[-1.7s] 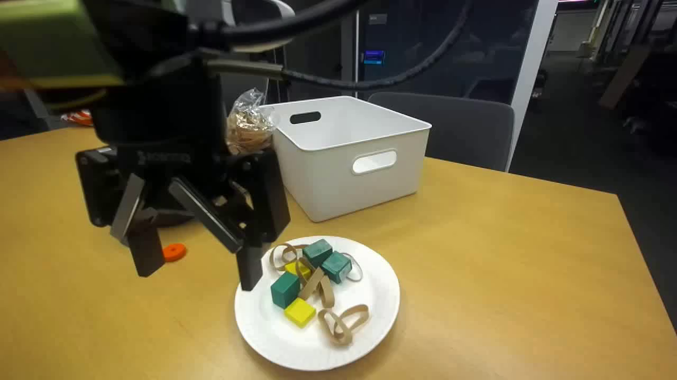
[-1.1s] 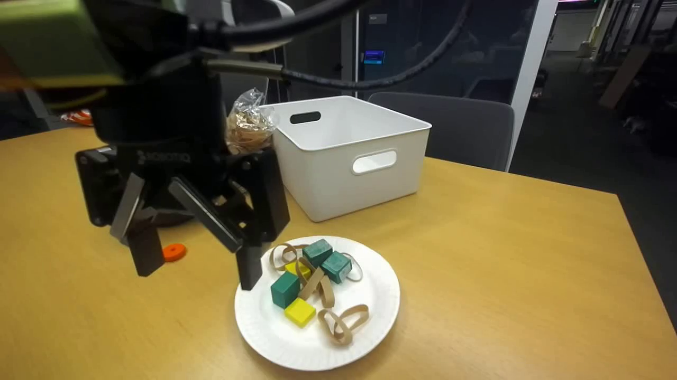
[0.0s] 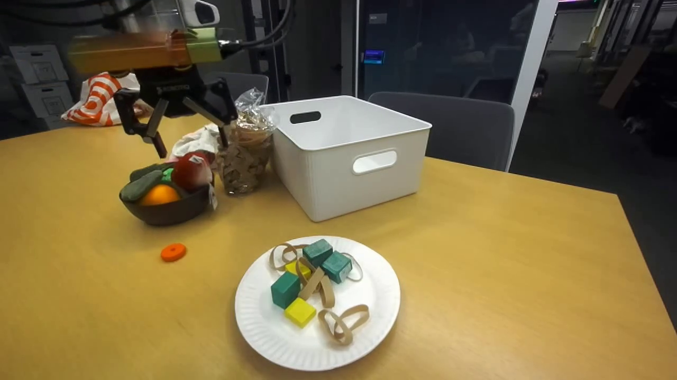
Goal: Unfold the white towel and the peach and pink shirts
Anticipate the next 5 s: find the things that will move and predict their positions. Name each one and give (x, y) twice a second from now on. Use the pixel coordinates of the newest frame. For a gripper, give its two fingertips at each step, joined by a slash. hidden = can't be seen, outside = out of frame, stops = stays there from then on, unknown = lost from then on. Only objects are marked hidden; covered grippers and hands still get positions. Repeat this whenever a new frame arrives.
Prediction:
gripper: (225, 147)/(167, 157) (211, 132)/(166, 145) (178, 111)/(137, 126) (174, 132)/(139, 148) (177, 135)/(143, 151) (169, 127)/(137, 144) (202, 123)/(177, 141) (212, 125)/(189, 144) (210, 128)/(198, 139) (217, 132)/(206, 142) (219, 136)/(205, 149)

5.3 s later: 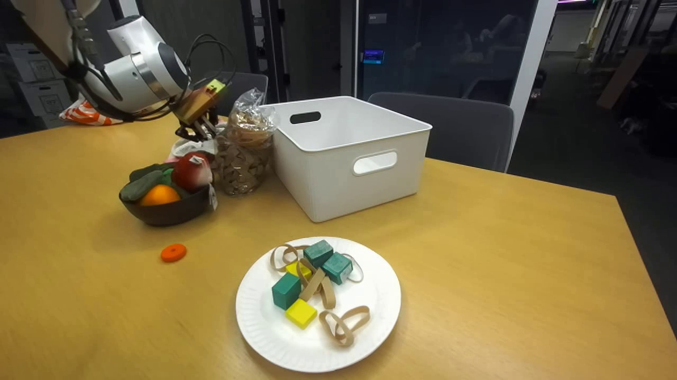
white towel: (206, 146) (207, 143) (210, 132) (213, 136) (214, 138) (214, 138) (214, 139) (213, 139) (212, 136) (202, 123) (174, 120)
gripper: (215, 139)/(209, 145) (214, 137)/(212, 138) (213, 103)/(212, 104) (202, 72)/(200, 74) (175, 54)/(169, 57) (207, 94)/(187, 108) (196, 120)/(171, 137) (220, 131)/(201, 148) (211, 129)/(204, 135) (194, 101)/(191, 102) (136, 51)/(133, 51)

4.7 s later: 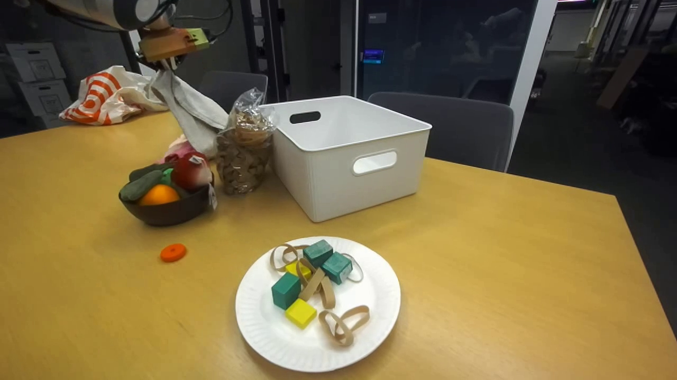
white towel: (195, 114) (156, 126) (113, 142) (90, 165) (93, 185) (95, 192) stops
gripper: (173, 76)/(170, 77) (112, 58)/(108, 58) (63, 103)/(60, 102) (38, 132)/(34, 131) (45, 166)/(33, 165) (110, 145)/(77, 151) (162, 113)/(133, 129) (193, 115)/(167, 132) (207, 128)/(182, 142) (206, 132)/(181, 145) (217, 139)/(202, 146)

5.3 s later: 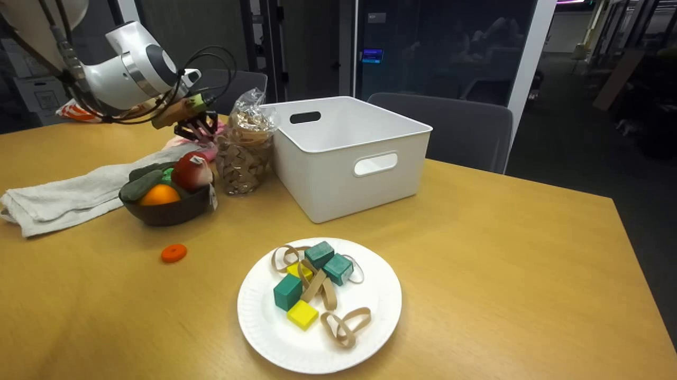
pink shirt: (206, 142) (208, 139) (206, 131) (203, 118) (199, 106) (190, 98) (161, 107) (128, 119) (104, 132) (92, 152) (87, 184)
gripper: (216, 143)/(210, 146) (219, 131)/(217, 132) (225, 104)/(223, 104) (214, 74)/(211, 74) (203, 41)/(201, 41) (175, 15)/(172, 15) (126, 25)/(124, 25) (76, 40)/(73, 40) (15, 71)/(12, 71) (5, 105)/(1, 103) (63, 107)/(26, 95)

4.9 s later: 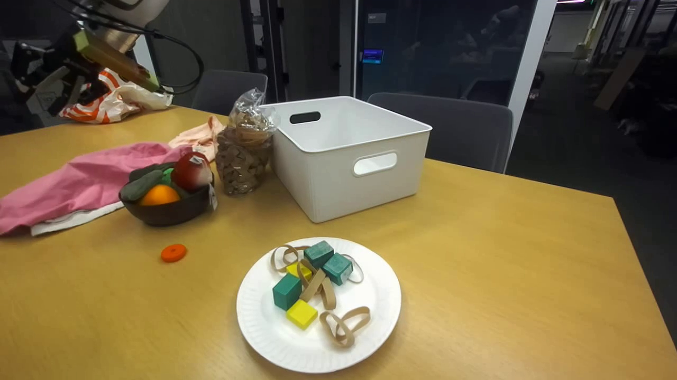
gripper: (50, 113)/(20, 103) (109, 94)/(61, 88) (148, 98)/(115, 109) (176, 97)/(155, 117) (194, 92)/(177, 113) (199, 108)/(181, 127) (213, 120)/(198, 139) (215, 127)/(202, 145) (214, 132)/(208, 141) (214, 137)/(214, 138) (216, 122)/(215, 124)

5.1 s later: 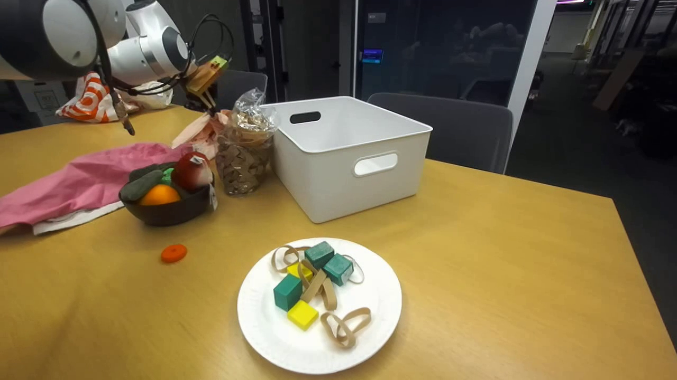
peach shirt: (205, 135) (205, 139) (205, 139) (205, 139) (205, 139) (205, 140) (206, 141) (206, 138) (207, 136) (207, 128) (205, 115)
gripper: (215, 114)/(214, 115) (203, 74)/(201, 76) (203, 77)/(193, 85) (203, 101)/(183, 116) (199, 115)/(183, 131) (206, 127)/(193, 143) (209, 135)/(202, 145) (209, 139)/(208, 140) (209, 125)/(207, 126) (208, 99)/(206, 100) (202, 69)/(199, 70)

